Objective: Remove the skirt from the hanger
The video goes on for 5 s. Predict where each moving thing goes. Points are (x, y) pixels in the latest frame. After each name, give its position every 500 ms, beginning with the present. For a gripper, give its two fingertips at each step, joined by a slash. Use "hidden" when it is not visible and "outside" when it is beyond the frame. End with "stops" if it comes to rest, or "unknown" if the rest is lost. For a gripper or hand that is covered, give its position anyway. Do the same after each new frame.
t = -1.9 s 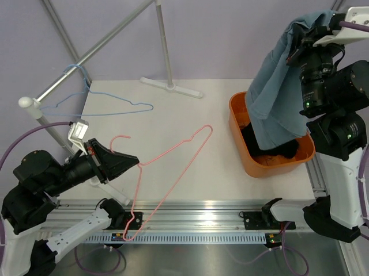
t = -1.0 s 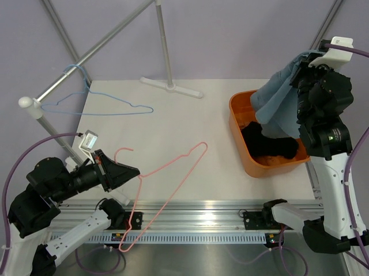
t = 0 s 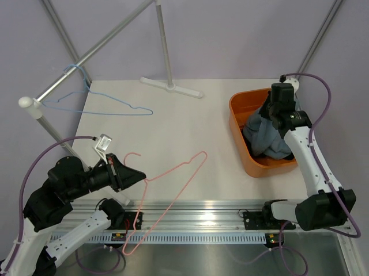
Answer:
pink wire hanger: (163, 195) (164, 193) (168, 181) (173, 168) (176, 159) (176, 162) (176, 164) (176, 166) (177, 167) (173, 168) (179, 166)
robot's left gripper: (146, 174)/(146, 174) (146, 172)/(146, 172) (159, 155)/(159, 155) (169, 143)/(170, 143) (168, 140)/(169, 140) (166, 143)/(167, 143) (167, 144)/(167, 144) (168, 145)/(168, 145) (170, 146)/(170, 146) (160, 149)/(179, 147) (159, 146)/(183, 144)
robot's right gripper: (265, 110)/(265, 110) (247, 131)/(263, 138) (240, 121)/(258, 124) (196, 163)/(211, 159) (168, 189)/(187, 178) (168, 197)/(187, 187) (169, 203)/(186, 194) (173, 202)/(185, 196) (177, 201)/(181, 199) (180, 200)/(180, 200) (192, 200)/(192, 200)

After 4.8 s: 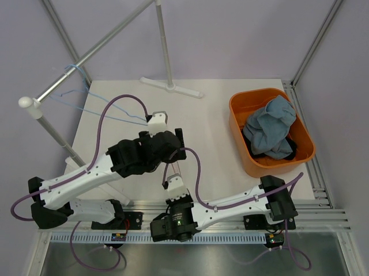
pink wire hanger: (174, 168) (186, 161) (194, 137) (188, 105) (167, 89) (143, 80) (128, 74) (120, 73) (122, 75) (124, 77) (125, 80)
robot's left gripper: (160, 149)/(183, 147) (153, 147)/(176, 146) (149, 159)/(168, 159) (150, 169)/(167, 172) (149, 176)/(165, 179) (149, 181)/(164, 183) (148, 183)/(163, 185) (148, 184)/(162, 187) (149, 187)/(164, 188) stops
robot's right gripper: (187, 200)/(187, 200) (200, 197)/(200, 197) (202, 174)/(202, 174) (201, 138)/(201, 138) (187, 121)/(187, 121) (170, 105)/(170, 105) (158, 101)/(158, 101) (149, 104)/(149, 104) (150, 110)/(150, 110) (146, 116)/(162, 105) (167, 113)/(186, 102)

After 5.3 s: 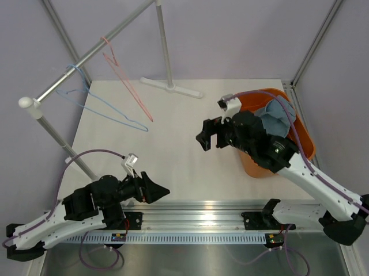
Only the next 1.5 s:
robot's left gripper: (159, 187)/(169, 190) (173, 190)/(179, 194) (182, 191)/(179, 197) (177, 188)/(164, 196)
robot's right gripper: (197, 136)/(217, 128) (223, 161)/(238, 160) (217, 173)/(224, 174) (211, 174)/(214, 172)

